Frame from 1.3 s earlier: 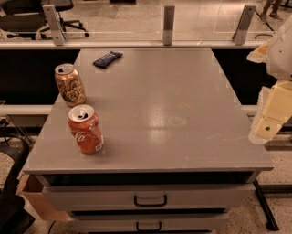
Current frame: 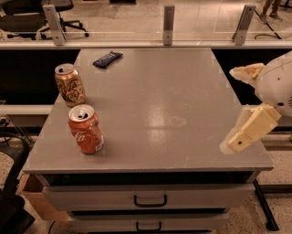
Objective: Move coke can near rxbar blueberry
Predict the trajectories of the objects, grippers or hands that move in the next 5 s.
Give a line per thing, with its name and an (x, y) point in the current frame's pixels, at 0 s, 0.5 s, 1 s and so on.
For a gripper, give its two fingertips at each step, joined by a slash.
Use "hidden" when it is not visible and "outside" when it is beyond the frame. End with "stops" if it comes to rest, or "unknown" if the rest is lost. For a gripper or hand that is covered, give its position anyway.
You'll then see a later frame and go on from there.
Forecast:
robot gripper: (223, 149)/(230, 72) (200, 148)/(215, 70) (186, 148)/(203, 69) (169, 149)/(187, 72) (142, 151)/(162, 80) (114, 152)/(136, 88) (95, 152)/(118, 91) (80, 151)/(100, 93) (66, 140)/(77, 104) (65, 135)/(75, 104) (64, 130)/(73, 105)

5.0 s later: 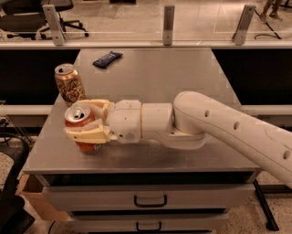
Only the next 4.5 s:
red coke can: (83, 128) (100, 105) (117, 81) (129, 60) (130, 46) (127, 48) (130, 55) stops
robot gripper: (64, 130)/(73, 105) (83, 104)/(91, 83) (102, 78)/(109, 61) (115, 55)/(122, 42) (117, 39)/(123, 28) (116, 40)/(121, 31) (119, 47)/(124, 38) (119, 48)/(124, 40) stops

